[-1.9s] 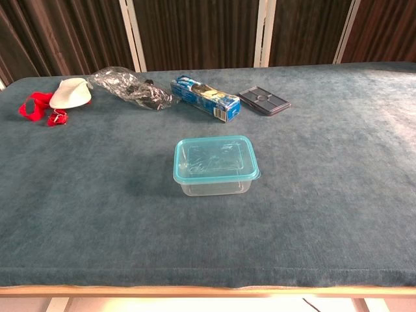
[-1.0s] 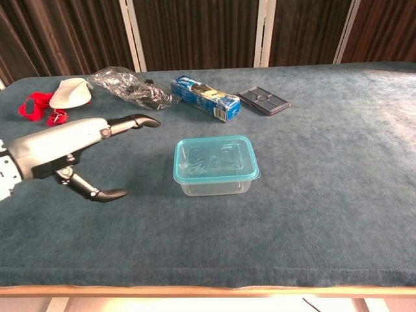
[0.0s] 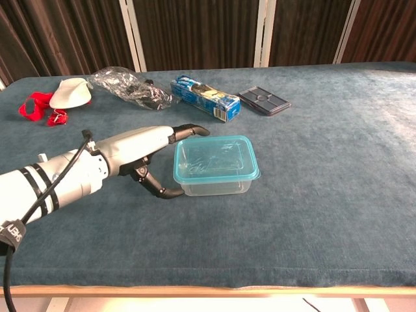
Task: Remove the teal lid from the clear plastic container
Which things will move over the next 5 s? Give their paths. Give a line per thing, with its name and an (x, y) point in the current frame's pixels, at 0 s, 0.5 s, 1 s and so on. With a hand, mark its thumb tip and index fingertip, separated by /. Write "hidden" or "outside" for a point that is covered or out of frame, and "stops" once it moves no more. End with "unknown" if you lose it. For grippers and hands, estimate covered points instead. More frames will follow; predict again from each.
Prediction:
teal plastic lid: (216, 159) (216, 159) (220, 156) (223, 167) (226, 174) (225, 175) (221, 175) stops
clear plastic container: (216, 167) (216, 167) (220, 164) (223, 175) (225, 182) (224, 183) (221, 184) stops
left robot hand: (184, 190)/(209, 133) (191, 188)/(213, 133) (198, 185)/(214, 128) (200, 198)/(217, 151) (201, 206)/(217, 167) (199, 206)/(214, 171) (195, 206)/(210, 173) (193, 208)/(208, 175) (194, 209)/(209, 175) stops
right robot hand: outside outside outside outside (386, 193)/(352, 111) (318, 209)/(273, 154) (286, 205)/(254, 179) (279, 201)/(254, 181) (270, 202)/(248, 184) (264, 204)/(241, 186) (259, 205)/(237, 187)

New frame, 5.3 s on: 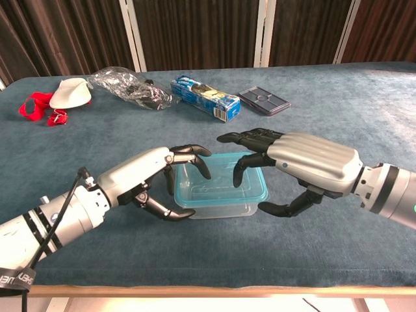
right robot hand: (259, 205)/(236, 187) (260, 203)/(238, 184) (262, 203)/(240, 182) (262, 201)/(238, 181) (262, 201)/(238, 180) (261, 200)/(237, 179) (261, 198)/(236, 177) (261, 198)/(236, 176) (259, 199)/(234, 178) (255, 197)/(231, 175) (255, 194)/(231, 171)

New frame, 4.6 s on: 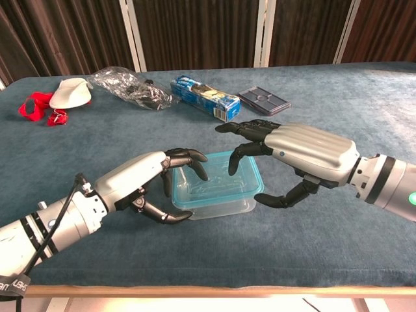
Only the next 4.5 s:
teal plastic lid: (216, 179) (216, 179) (216, 178) (216, 179) (216, 179) (216, 171) (217, 155) (248, 129) (307, 132) (318, 164)
clear plastic container: (216, 187) (217, 187) (217, 187) (217, 188) (217, 188) (215, 188) (213, 190) (208, 189) stops
left robot hand: (192, 213)/(206, 180) (192, 214)/(207, 181) (192, 214)/(208, 180) (191, 215)/(208, 181) (190, 214)/(209, 182) (187, 210)/(210, 171) (183, 205)/(208, 143) (144, 162)/(162, 100) (100, 144)/(114, 79) (73, 144)/(84, 81)
right robot hand: (255, 197)/(231, 175) (255, 193)/(231, 171) (249, 187)/(226, 165) (245, 185)/(241, 171) (242, 184)/(252, 175) (241, 180)/(252, 171) (237, 171)/(252, 163) (268, 146)/(286, 140) (323, 147)/(341, 141) (340, 187)/(344, 177)

